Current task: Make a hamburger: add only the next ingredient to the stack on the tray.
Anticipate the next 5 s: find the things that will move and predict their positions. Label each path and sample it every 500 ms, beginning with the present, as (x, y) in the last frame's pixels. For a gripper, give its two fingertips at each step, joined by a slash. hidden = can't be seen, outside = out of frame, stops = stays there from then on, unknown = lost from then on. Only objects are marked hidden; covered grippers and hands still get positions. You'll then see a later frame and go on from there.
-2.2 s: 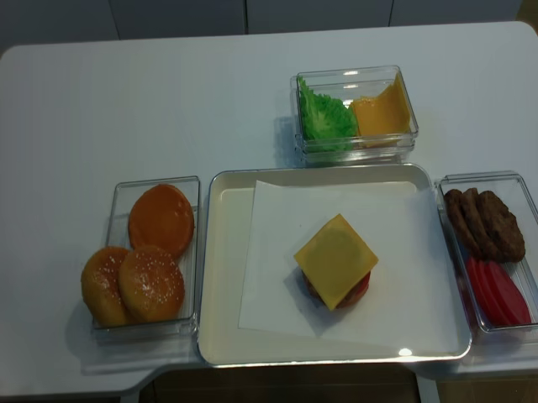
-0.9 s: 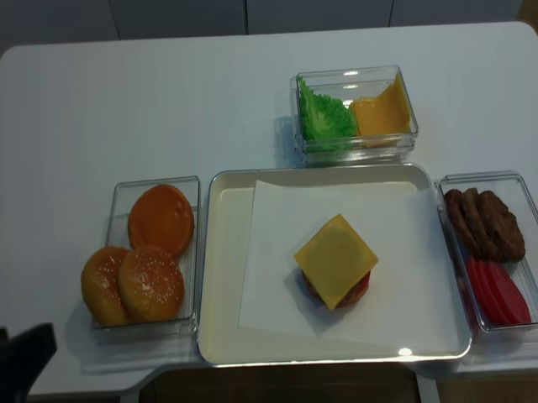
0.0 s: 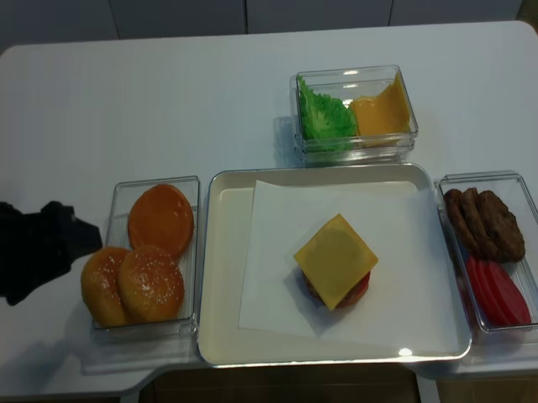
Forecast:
sesame top bun: (111, 286) (111, 286) (112, 286) (114, 286) (119, 285) (112, 242) (122, 181) (210, 189) (308, 232) (338, 236) (340, 241)
black robot gripper: (100, 237)/(94, 247) (99, 247)/(94, 257) (104, 262)/(99, 271) (109, 276)/(103, 285) (113, 275)/(106, 283) (106, 233)/(99, 242) (111, 172)/(105, 182) (200, 181)/(191, 190) (302, 223)/(290, 231) (330, 222)/(318, 231) (332, 226)/(321, 236)

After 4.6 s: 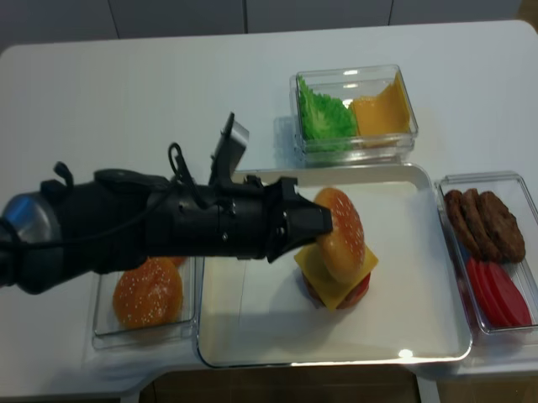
sesame top bun: (340, 235) (340, 242) (340, 249) (340, 249) (337, 242) (339, 239) (343, 239) (346, 243) (345, 243) (342, 246) (338, 249)
black robot gripper: (331, 221)/(320, 230) (332, 227)/(321, 236) (332, 233)/(322, 243) (332, 233)/(322, 243) (328, 226)/(319, 236) (331, 223)/(321, 234) (335, 223)/(325, 233) (337, 228)/(327, 237) (338, 227)/(327, 238) (337, 235)/(326, 247) (332, 243)/(323, 253)

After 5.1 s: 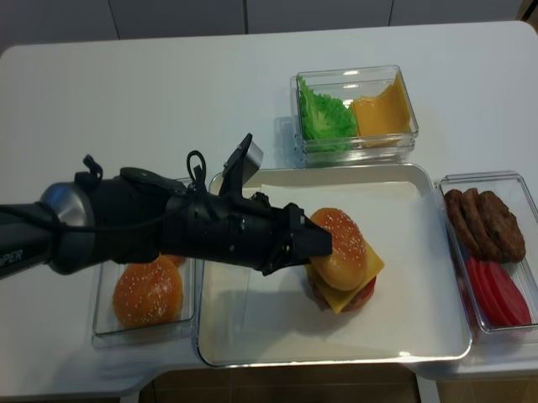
black robot gripper: (331, 244)/(322, 254) (331, 244)/(321, 254) (336, 247)/(325, 256) (331, 249)/(321, 258) (334, 248)/(324, 257) (337, 247)/(326, 256) (337, 244)/(324, 253) (332, 237)/(319, 246) (327, 230)/(314, 240) (238, 198)/(228, 208) (160, 198)/(152, 209)

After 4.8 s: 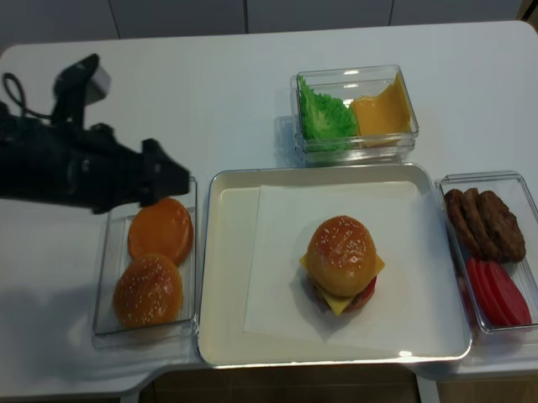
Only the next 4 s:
black robot gripper: (188, 181)/(180, 191) (129, 217)/(122, 229) (70, 254)/(63, 267) (24, 305)/(18, 317) (30, 395)/(24, 401) outside outside outside outside

